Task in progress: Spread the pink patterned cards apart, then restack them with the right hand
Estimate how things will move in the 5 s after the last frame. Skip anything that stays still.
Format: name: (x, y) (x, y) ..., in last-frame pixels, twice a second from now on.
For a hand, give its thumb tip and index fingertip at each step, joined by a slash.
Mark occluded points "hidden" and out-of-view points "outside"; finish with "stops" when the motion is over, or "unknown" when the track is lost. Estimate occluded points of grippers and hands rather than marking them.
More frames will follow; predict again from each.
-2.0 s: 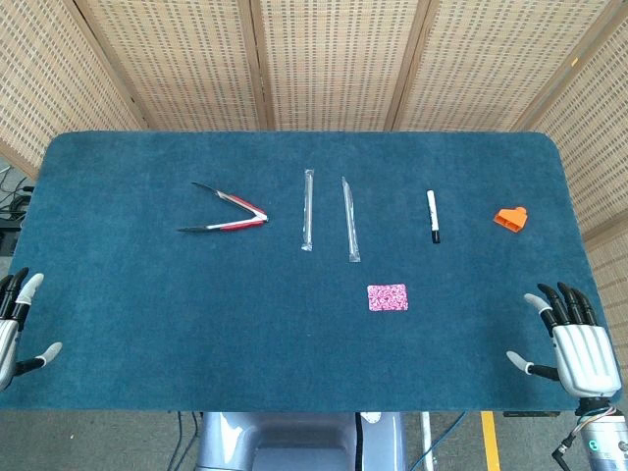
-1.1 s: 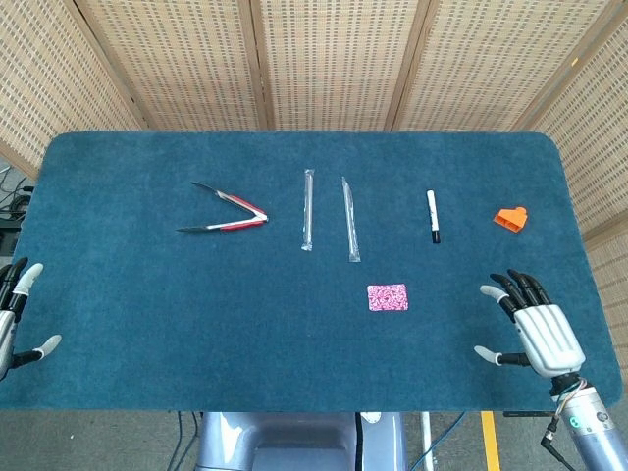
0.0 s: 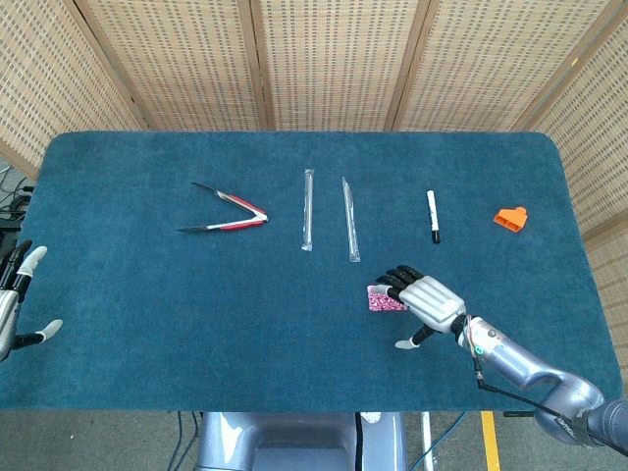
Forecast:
pink patterned card: (388, 297) (388, 297) (388, 297) (392, 297) (402, 296) (414, 294) (416, 293) (420, 293) (433, 292) stops
right robot hand: (396, 344)/(371, 289) (402, 349)/(377, 298) (407, 348)/(382, 299) (415, 347)/(390, 300) (430, 347)/(404, 300) (449, 346)/(425, 298) (439, 341)/(414, 292) (439, 344)/(414, 296) (451, 345)/(427, 298) (449, 342)/(425, 294) (433, 345)/(406, 298)

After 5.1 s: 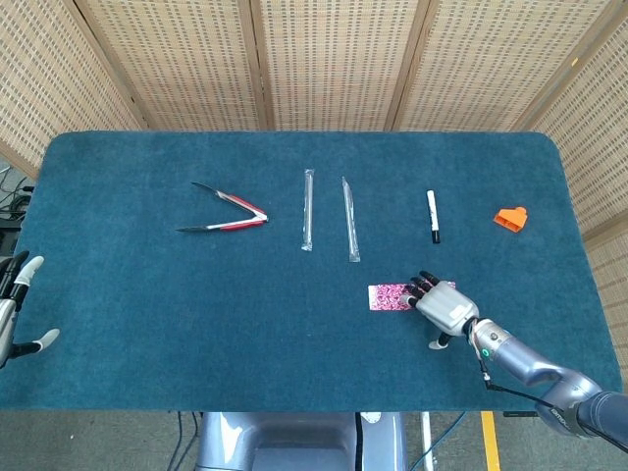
pink patterned card: (397, 296) (398, 303) (398, 320) (398, 320) (398, 327) stops
right robot hand: (430, 345)/(401, 299) (431, 353)/(401, 309) (433, 372)/(400, 326) (434, 366)/(401, 322) (435, 374)/(402, 331) (422, 363)/(396, 317) (398, 339)/(388, 301) (389, 317)/(382, 284) (394, 310)/(388, 276) (399, 312)/(394, 278) (401, 313)/(395, 279)

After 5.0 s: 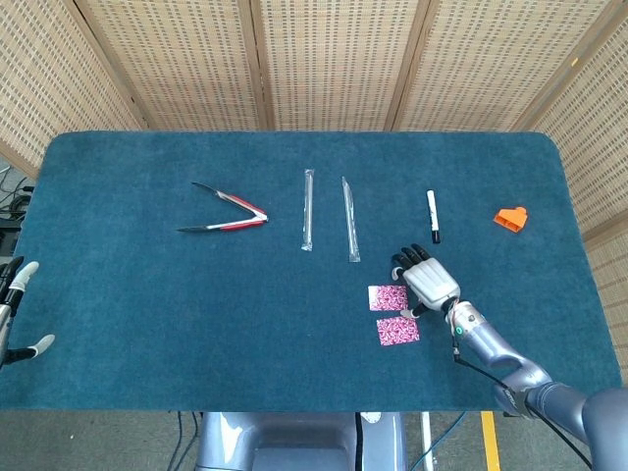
pink patterned card: (388, 297) (387, 292) (387, 292) (387, 292) (387, 292) (387, 292) (387, 292) (387, 292) (386, 290) (387, 290) (396, 287)
right robot hand: (401, 313)/(395, 279) (401, 303)/(395, 269) (396, 308)/(389, 274) (391, 308)/(386, 276) (391, 307)/(386, 276) (391, 307)/(387, 277) (392, 308)/(387, 278) (391, 308)/(387, 277) (389, 303)/(387, 277) (390, 302)/(388, 276) (400, 299)/(398, 272)

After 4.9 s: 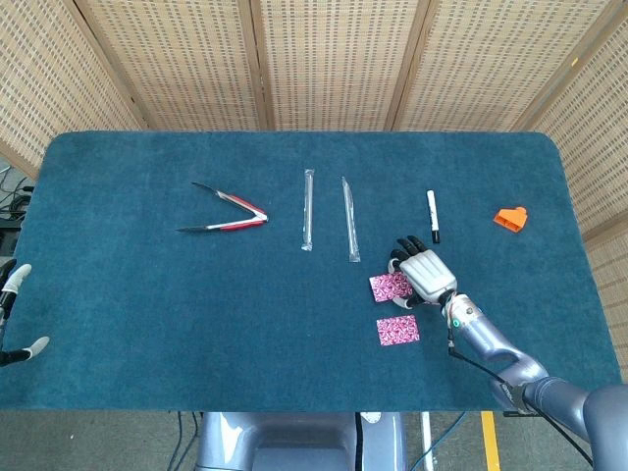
pink patterned card: (391, 287) (419, 287) (436, 288) (443, 292) stops
left robot hand: (48, 338)/(30, 265) (58, 336)/(42, 263) (59, 338)/(45, 265) (59, 339)/(45, 265) (58, 338)/(43, 265) (56, 334)/(41, 261) (52, 330)/(35, 256) (51, 328)/(33, 253) (49, 328)/(31, 254) stops
right robot hand: (394, 298)/(391, 272) (422, 300)/(422, 273) (439, 300)/(440, 274) (444, 305)/(446, 279) (438, 309)/(438, 274) (425, 331)/(423, 294) (414, 344)/(410, 308) (412, 346)/(407, 311) stops

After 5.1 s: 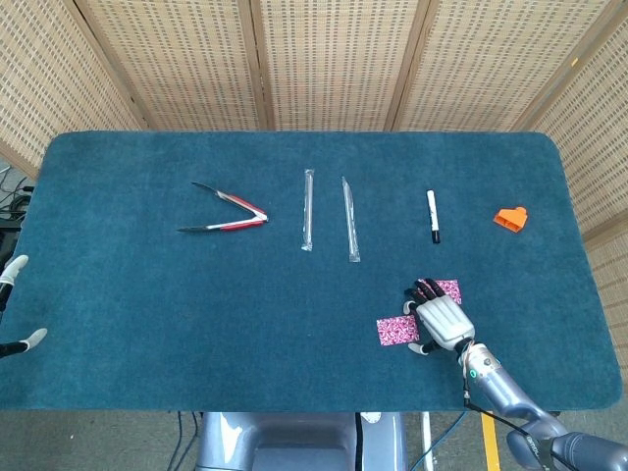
pink patterned card: (397, 331) (397, 330) (397, 331) (397, 331) (397, 330) (398, 329) (401, 314) (411, 291) (430, 289) (439, 291) (439, 292)
left robot hand: (46, 330)/(27, 256) (44, 330)/(25, 256) (43, 331)/(25, 257) (43, 331)/(24, 257) (43, 331)/(23, 257) (43, 331)/(23, 257) (42, 331)/(22, 257) (41, 331)/(20, 258) stops
right robot hand: (409, 344)/(407, 314) (408, 341)/(407, 314) (410, 343)/(408, 316) (409, 343)/(408, 315) (408, 343)/(408, 315) (409, 341)/(409, 314) (413, 327)/(414, 301) (423, 305)/(426, 282) (441, 301)/(445, 279) (450, 303)/(453, 277) (455, 297)/(457, 266)

